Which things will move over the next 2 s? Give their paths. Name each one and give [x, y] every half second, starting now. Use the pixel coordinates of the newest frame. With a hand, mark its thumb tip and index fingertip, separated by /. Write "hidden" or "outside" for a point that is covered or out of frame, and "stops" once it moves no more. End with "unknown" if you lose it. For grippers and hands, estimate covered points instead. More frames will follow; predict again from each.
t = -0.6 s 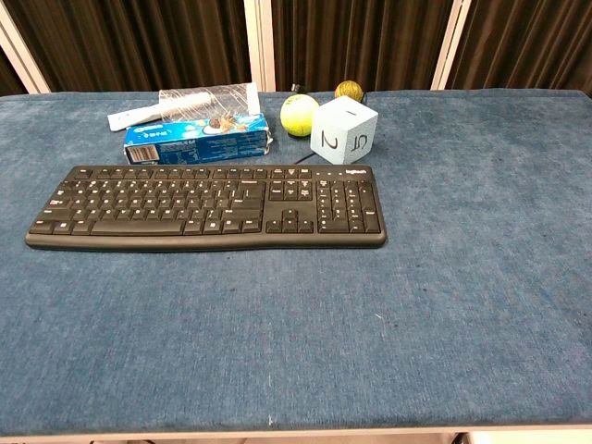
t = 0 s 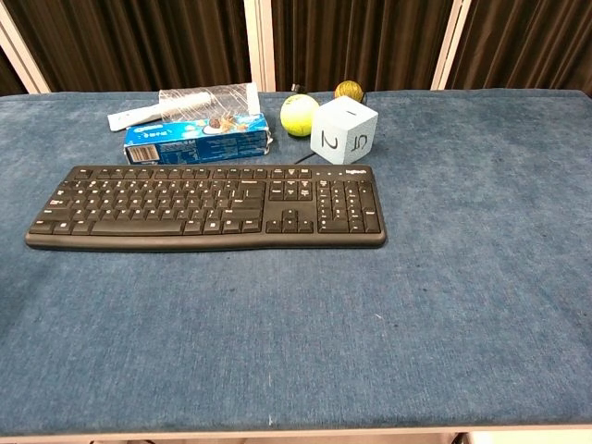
left robot hand: outside outside [68, 238]/[124, 216] [59, 232]/[107, 211] [0, 153]/[18, 120]

